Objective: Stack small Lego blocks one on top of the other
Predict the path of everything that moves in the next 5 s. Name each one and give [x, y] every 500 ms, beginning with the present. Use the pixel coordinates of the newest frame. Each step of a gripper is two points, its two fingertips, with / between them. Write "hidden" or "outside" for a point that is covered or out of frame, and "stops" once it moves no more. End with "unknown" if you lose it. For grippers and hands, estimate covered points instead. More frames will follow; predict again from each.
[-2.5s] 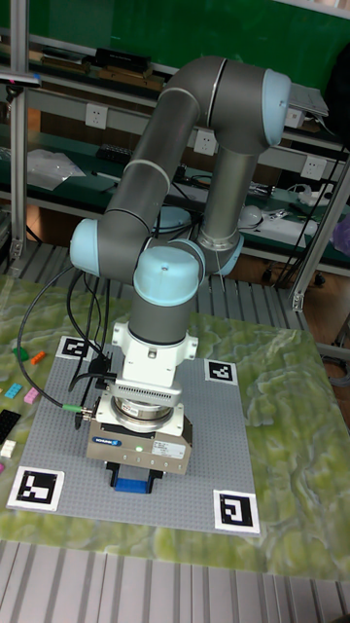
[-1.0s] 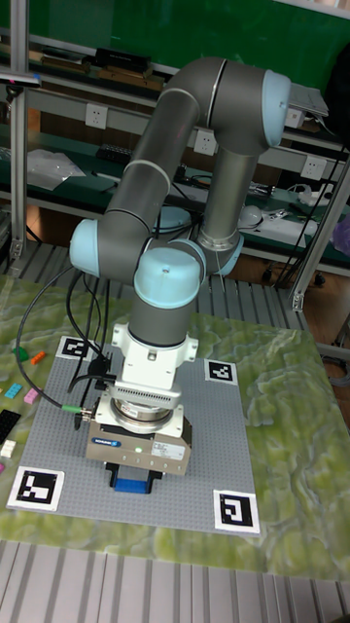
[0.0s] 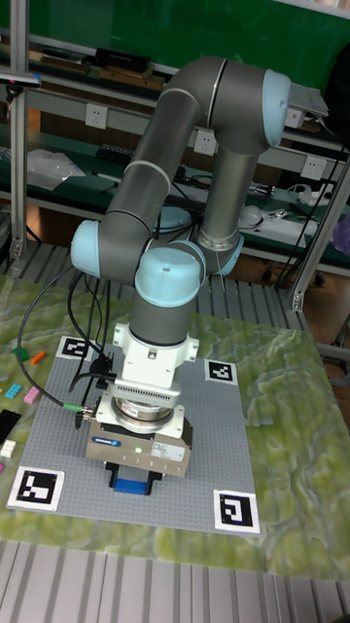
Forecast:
blue Lego brick: [130, 487] [132, 486] [133, 486] [132, 487] [131, 490] [131, 492] [131, 494] [131, 496] [131, 497] [131, 496] [131, 491]
robot gripper: [112, 487]/[148, 494] [114, 486]/[151, 493] [115, 486]/[151, 492] [114, 488]/[150, 493] [113, 490]/[149, 497] [113, 492]/[149, 499] [113, 494]/[149, 501] [112, 496]/[149, 502] [112, 497]/[149, 503] [112, 496]/[149, 503] [113, 491]/[149, 497]

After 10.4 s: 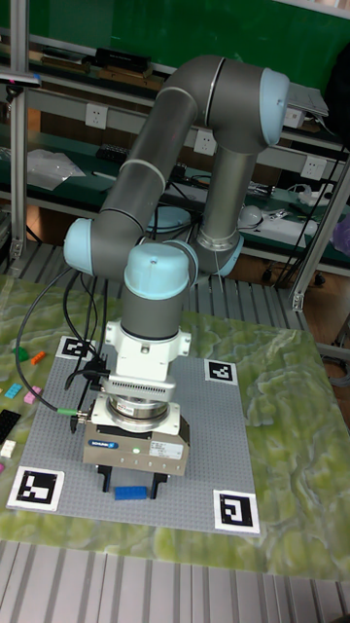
robot gripper: [106, 490]/[153, 498] [110, 491]/[158, 494] [121, 500]/[169, 495] [135, 515]/[182, 504] [130, 514]/[177, 502] [126, 512]/[172, 499] [122, 510]/[167, 498] [124, 508]/[164, 497] [126, 506]/[162, 497] [129, 504]/[160, 497] [132, 505]/[163, 497]

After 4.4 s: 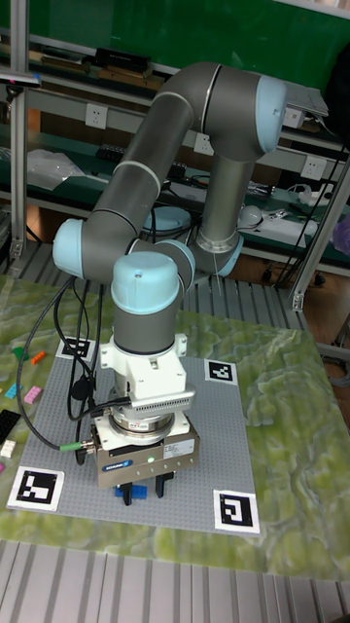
robot gripper: [128, 504]/[160, 497] [131, 505]/[163, 497] [134, 505]/[166, 497] [133, 502]/[165, 494] [132, 499]/[164, 491] [134, 496]/[165, 488] [133, 494]/[165, 487] [132, 494]/[164, 486] [131, 493]/[163, 486] [126, 473]/[157, 466] [118, 448]/[150, 442]

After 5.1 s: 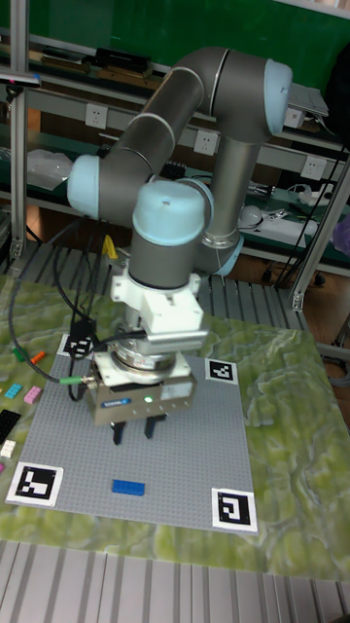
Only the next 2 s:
robot gripper: [117, 443]/[149, 437] [96, 417]/[125, 410] [84, 402]/[112, 396] [89, 411]/[117, 409] [104, 419]/[118, 419]

